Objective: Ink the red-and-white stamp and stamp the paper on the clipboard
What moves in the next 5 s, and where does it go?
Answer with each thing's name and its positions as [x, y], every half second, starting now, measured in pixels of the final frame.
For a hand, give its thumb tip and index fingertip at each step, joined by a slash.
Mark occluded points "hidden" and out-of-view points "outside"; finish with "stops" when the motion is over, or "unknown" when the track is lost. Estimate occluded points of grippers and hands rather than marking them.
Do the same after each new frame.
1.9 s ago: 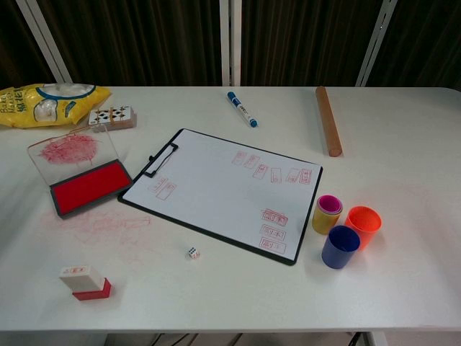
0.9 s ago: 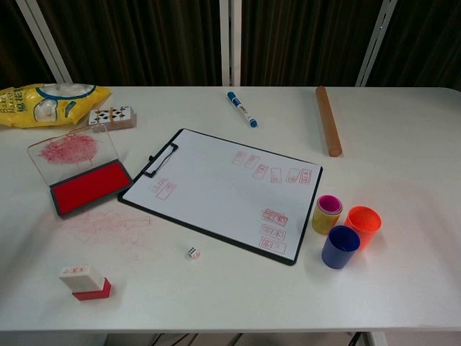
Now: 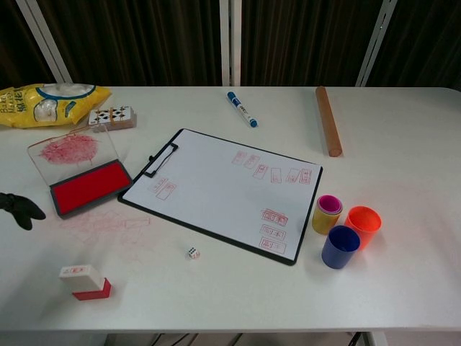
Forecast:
red-and-white stamp: [86, 283] [86, 283] [86, 283] [85, 280] [83, 280] [83, 280] [83, 280] [83, 279] [84, 278] [83, 265] [87, 209]
robot hand: [0, 299]/[29, 228] [39, 296]/[79, 226] [66, 290]/[102, 222] [68, 280]/[102, 217] [68, 288]/[104, 227] [67, 296]/[100, 253] [73, 291]/[96, 261] [78, 288]/[92, 269] [80, 288]/[88, 272] [82, 275]/[86, 256] [90, 215]/[92, 197]

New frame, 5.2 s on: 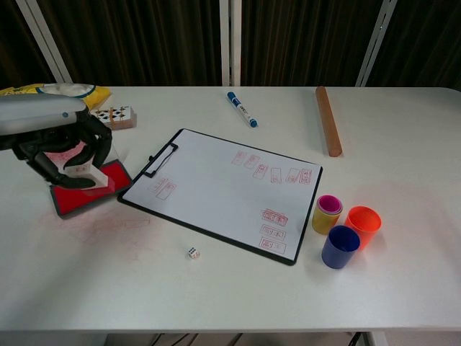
red-and-white stamp: [89, 179] [83, 165] [83, 173] [82, 178] [80, 173] [104, 165] [142, 169] [179, 179] [181, 183] [178, 185] [171, 181]
robot hand: [94, 184]/[96, 166] [88, 166]/[90, 151] [88, 173]/[90, 159] [88, 178]/[90, 165] [86, 173]/[88, 159] [109, 165]/[110, 150] [147, 168]/[148, 154] [185, 178]/[186, 164] [187, 183]/[187, 169] [183, 185]/[183, 171] [177, 182]/[177, 167]

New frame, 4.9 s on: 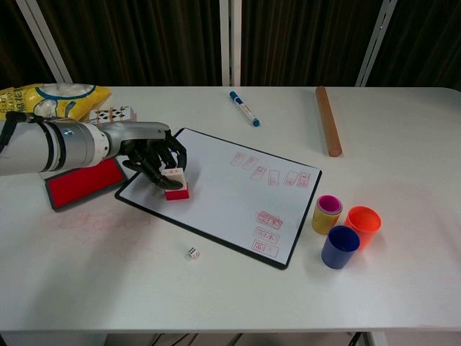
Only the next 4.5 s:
red-and-white stamp: [175, 185] [156, 166] [78, 210] [83, 211] [88, 209] [86, 210] [80, 207] [76, 209] stops
robot hand: [181, 186]/[181, 171] [162, 166]/[164, 150] [84, 211]/[86, 193] [89, 211]/[90, 195] [93, 210]/[94, 194] [92, 212]/[96, 197] [90, 212]/[101, 200] [89, 206]/[102, 191] [86, 183]/[99, 167] outside

